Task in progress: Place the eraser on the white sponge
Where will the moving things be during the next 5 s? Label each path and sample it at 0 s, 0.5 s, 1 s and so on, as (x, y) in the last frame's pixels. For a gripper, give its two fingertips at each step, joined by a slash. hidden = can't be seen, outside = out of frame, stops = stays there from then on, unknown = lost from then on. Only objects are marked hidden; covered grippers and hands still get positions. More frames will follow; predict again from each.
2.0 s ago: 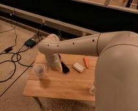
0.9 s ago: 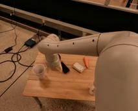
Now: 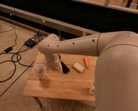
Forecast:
robot's right gripper: (48, 73)/(62, 72) (48, 73)/(62, 72) (48, 73)/(62, 72) (51, 72)/(64, 70) (54, 71)/(65, 67) (57, 71)/(68, 67) (58, 69)/(68, 65) (58, 69)/(68, 65) (58, 69)/(67, 65) (58, 70)/(67, 67) (61, 70)/(65, 68)

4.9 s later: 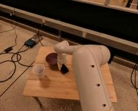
black eraser: (63, 68) (65, 67) (70, 66) (75, 66) (79, 66) (80, 66) (80, 65) (79, 65) stops
robot's right gripper: (60, 70)/(66, 68) (64, 68)/(64, 67) (69, 66)/(70, 66) (77, 68)/(77, 68) (80, 68)/(80, 68) (80, 67)/(81, 67) (79, 66)/(80, 66) (75, 66)/(83, 66) (74, 65)/(84, 65) (73, 65)/(84, 65) (72, 62)/(83, 62)

